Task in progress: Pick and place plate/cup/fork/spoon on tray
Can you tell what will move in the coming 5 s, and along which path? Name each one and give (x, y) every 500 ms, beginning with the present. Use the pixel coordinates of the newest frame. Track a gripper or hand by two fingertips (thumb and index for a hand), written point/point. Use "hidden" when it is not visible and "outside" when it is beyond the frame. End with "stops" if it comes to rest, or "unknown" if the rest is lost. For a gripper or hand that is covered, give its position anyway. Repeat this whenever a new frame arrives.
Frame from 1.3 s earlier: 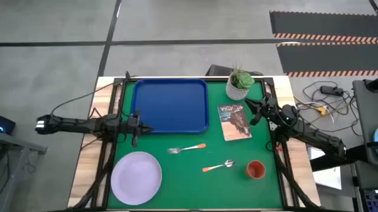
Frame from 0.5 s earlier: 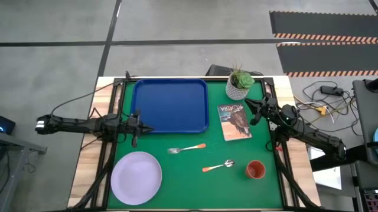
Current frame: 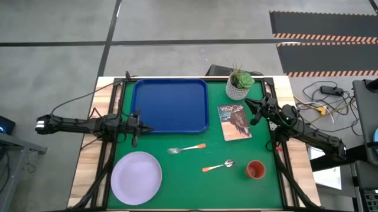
robot's left gripper: (155, 130)/(155, 130) (155, 130)/(155, 130) (155, 129)/(155, 129) (139, 115)/(139, 115) (149, 110)/(149, 110) (167, 118)/(167, 118) (166, 153)/(166, 153) (167, 187)/(167, 187) (160, 191)/(160, 191) (159, 189)/(159, 189) (158, 194)/(163, 196)
robot's right gripper: (243, 101)/(243, 101) (243, 101)/(243, 101) (243, 101)/(243, 101) (243, 101)/(243, 101) (250, 93)/(250, 93) (242, 89)/(242, 89) (236, 87)/(237, 87) (234, 89)/(234, 88) (236, 94)/(236, 94) stops

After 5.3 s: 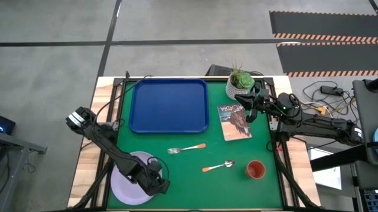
lavender plate: (136, 178) (137, 178) (138, 177) (139, 174) (148, 149) (158, 119) (155, 100) (152, 100) (154, 101) (153, 103) (152, 106)
robot's left gripper: (158, 189)/(164, 191) (159, 186)/(164, 188) (162, 189)/(164, 190) (159, 191)/(160, 191) (158, 170)/(158, 171) (170, 139)/(170, 139) (161, 117)/(161, 117) (163, 116)/(163, 116) (165, 115)/(165, 115) (165, 119)/(165, 119) (165, 122)/(165, 122)

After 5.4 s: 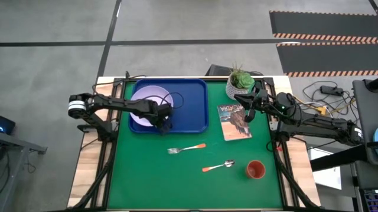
robot's left gripper: (163, 122)/(164, 123) (164, 120)/(165, 121) (162, 123)/(163, 124) (161, 136)/(161, 137) (158, 174)/(159, 175) (160, 178)/(161, 179) (155, 169)/(155, 170) (156, 149)/(156, 151) (155, 132)/(156, 134) (154, 124)/(154, 127) (153, 122)/(153, 125)
robot's right gripper: (234, 96)/(234, 95) (234, 96)/(234, 95) (234, 96)/(234, 95) (234, 96)/(234, 96) (234, 96)/(234, 95) (234, 96)/(234, 95) (233, 97)/(233, 97) (233, 97)/(233, 97) (224, 107)/(224, 106) (206, 110)/(206, 109) (195, 126)/(195, 126)

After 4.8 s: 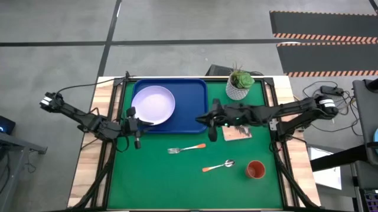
orange-handled spoon: (219, 165) (219, 165) (219, 165) (219, 165) (219, 165) (219, 165) hidden hidden (202, 139) (200, 133) (197, 122)
robot's left gripper: (153, 123)/(153, 125) (152, 120)/(153, 122) (150, 113)/(151, 115) (150, 113)/(151, 115) (150, 113)/(151, 115) (152, 114)/(153, 116) (152, 114)/(153, 117) (151, 113)/(152, 116) (145, 108)/(146, 111) (144, 107)/(145, 110) (142, 104)/(143, 107)
robot's right gripper: (195, 120)/(195, 119) (197, 139)/(198, 138) (217, 149)/(217, 148) (219, 161)/(220, 160) (220, 167)/(221, 161) (218, 170)/(218, 165) (219, 169)/(218, 166) (219, 167)/(219, 167) (212, 149)/(212, 149) (196, 112)/(196, 112) (190, 99)/(190, 99)

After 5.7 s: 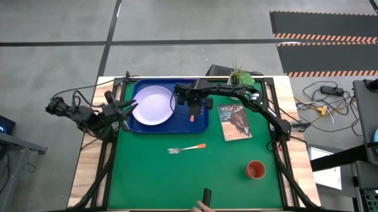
human hand: (193, 208)/(198, 201) (190, 211)/(191, 207) (192, 211)/(194, 205) outside outside outside outside outside outside outside outside
robot's right gripper: (193, 106)/(193, 106) (193, 108)/(193, 108) (195, 110)/(194, 110) (194, 109)/(189, 109) (186, 108)/(184, 104) (185, 109)/(185, 109) (189, 115)/(189, 115) (194, 109)/(194, 109) (193, 103)/(193, 103) (194, 100)/(194, 100) (195, 100)/(195, 100)

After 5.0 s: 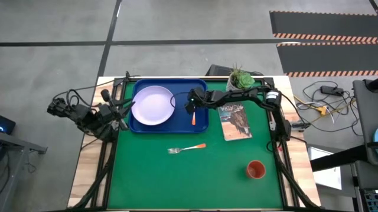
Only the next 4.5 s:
robot's right gripper: (195, 100)/(195, 100) (194, 98)/(194, 98) (186, 115)/(186, 115) (191, 119)/(191, 119) (193, 119)/(193, 119) (191, 116)/(191, 116) (188, 103)/(188, 103) (187, 96)/(187, 96) stops

